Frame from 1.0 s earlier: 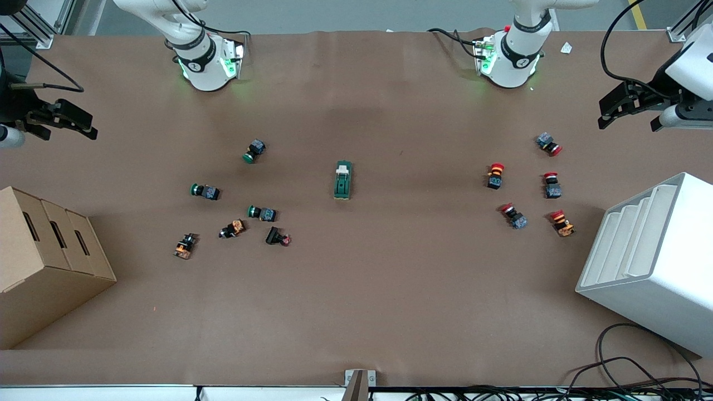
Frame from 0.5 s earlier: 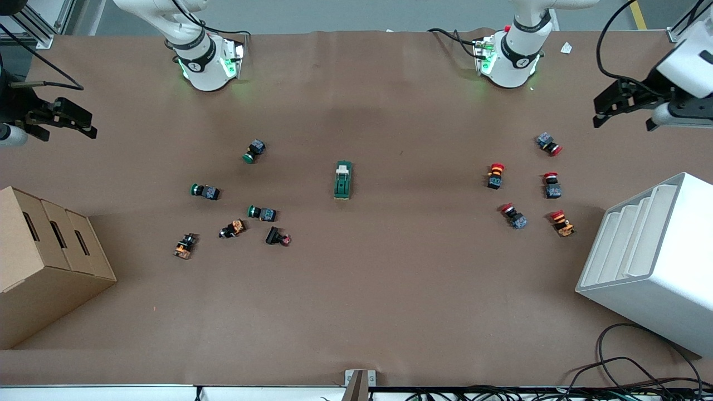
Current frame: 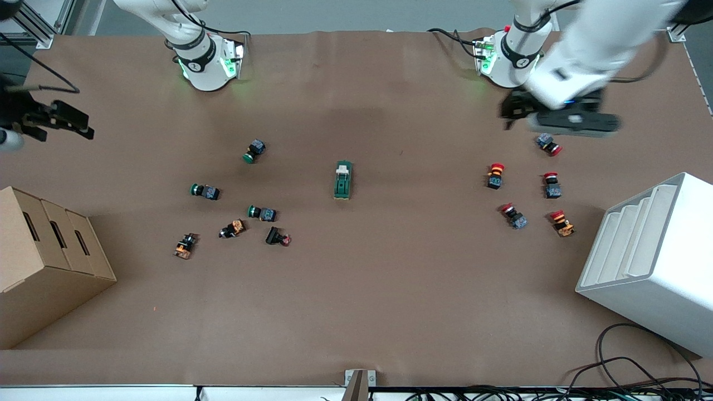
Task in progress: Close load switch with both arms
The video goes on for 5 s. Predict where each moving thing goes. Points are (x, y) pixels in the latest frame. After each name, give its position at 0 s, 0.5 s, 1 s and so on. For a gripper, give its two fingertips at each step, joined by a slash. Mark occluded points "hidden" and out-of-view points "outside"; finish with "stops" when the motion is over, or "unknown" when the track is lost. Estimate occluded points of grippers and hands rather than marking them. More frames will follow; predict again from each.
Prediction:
robot's left gripper: (507, 127)/(552, 131) (392, 133)/(427, 130) (352, 138)/(381, 133) (337, 143)/(365, 142) (337, 158)/(363, 157) (333, 161)/(359, 162) (332, 169)/(359, 169) (331, 169)/(358, 170) (332, 171)/(359, 171) (334, 175)/(361, 176) (336, 178)/(363, 178)
robot's right gripper: (49, 139)/(92, 137) (112, 158)/(149, 166) (231, 162)/(259, 180) (296, 160)/(319, 175) (325, 168)/(345, 182) (337, 163)/(356, 178) (346, 164)/(364, 180) (346, 164)/(364, 182) (341, 177)/(359, 196) (341, 186)/(358, 205) (340, 190)/(357, 209)

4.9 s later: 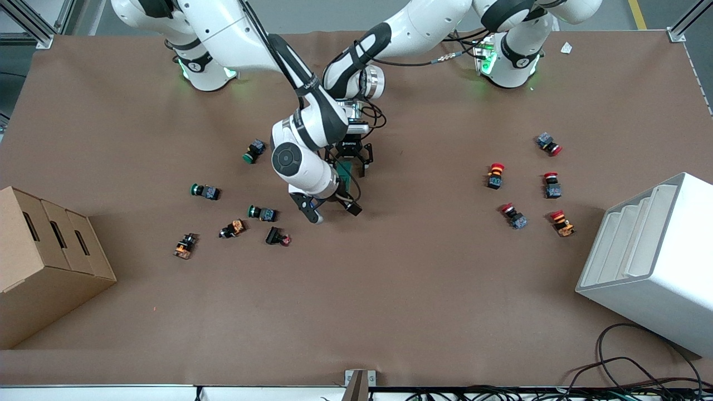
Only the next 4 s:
robot's left gripper: (335, 177)/(362, 177) (333, 173)/(360, 170) (325, 157)/(354, 147) (382, 156)/(418, 140) (490, 164)/(535, 151) (569, 144)/(618, 141) (587, 127)/(634, 127) (595, 129)/(643, 129) (599, 131)/(647, 130)
robot's right gripper: (340, 189)/(358, 209) (287, 221)/(308, 240) (164, 225)/(196, 236) (69, 209)/(106, 211) (12, 192)/(55, 195) (29, 193)/(72, 193) (47, 188)/(89, 188) (49, 166)/(90, 165) (53, 147)/(94, 146)

